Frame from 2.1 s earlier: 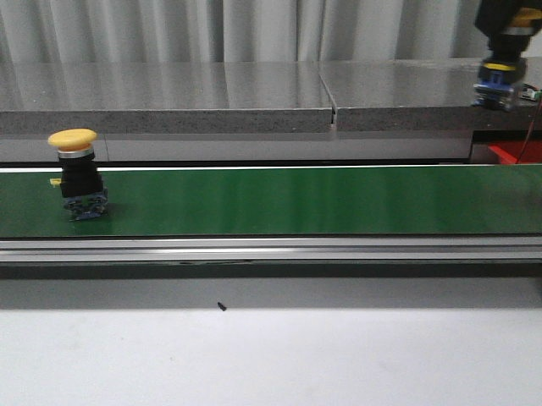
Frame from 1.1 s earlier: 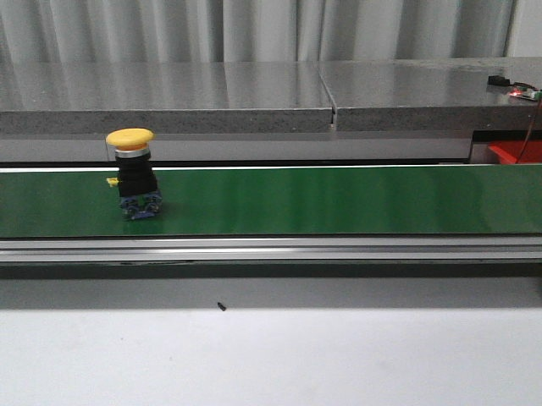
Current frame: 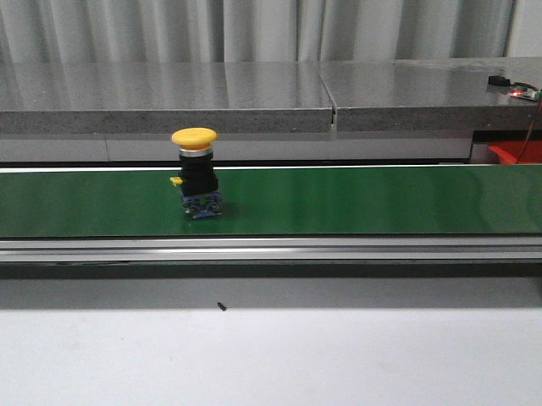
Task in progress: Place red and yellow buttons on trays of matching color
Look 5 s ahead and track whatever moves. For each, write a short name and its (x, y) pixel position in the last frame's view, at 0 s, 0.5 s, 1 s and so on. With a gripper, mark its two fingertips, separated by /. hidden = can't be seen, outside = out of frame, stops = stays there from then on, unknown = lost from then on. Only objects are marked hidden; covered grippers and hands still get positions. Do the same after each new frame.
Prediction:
yellow mushroom push button: (197, 173) (226, 173) (254, 173) (282, 173) (310, 173) (339, 172) (367, 172) (395, 171) (400, 142) (540, 148) hidden
robot's right gripper: outside outside outside outside (540, 110)/outside (465, 121)/(524, 116) (399, 160)/(444, 158) (380, 151)/(409, 152) (392, 123)/(417, 125) outside outside

